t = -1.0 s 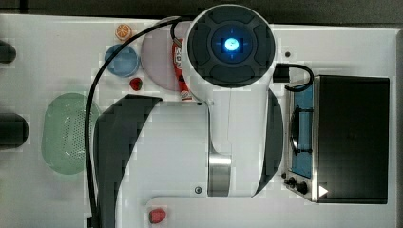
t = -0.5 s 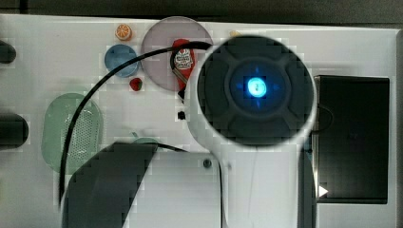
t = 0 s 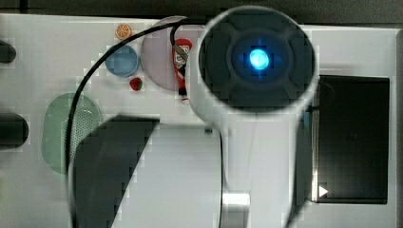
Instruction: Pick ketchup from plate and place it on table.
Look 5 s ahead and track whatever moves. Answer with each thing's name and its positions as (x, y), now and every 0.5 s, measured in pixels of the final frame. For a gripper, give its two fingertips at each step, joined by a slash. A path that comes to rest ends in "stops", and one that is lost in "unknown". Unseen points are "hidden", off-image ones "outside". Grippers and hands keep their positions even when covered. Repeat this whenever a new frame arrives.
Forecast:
red ketchup bottle: (184, 66) (184, 66) (184, 66) hidden hidden hidden hidden hidden (205, 66) (221, 105) (212, 129)
gripper: (231, 117)/(198, 84) (217, 97)/(191, 74) (208, 80)/(181, 69) (200, 69)/(174, 65) (198, 71)/(173, 70) (196, 67)/(179, 66) (194, 62)/(176, 61) (195, 63)/(174, 60) (220, 72)/(194, 66) (239, 119)/(217, 111) (225, 144)/(206, 138)

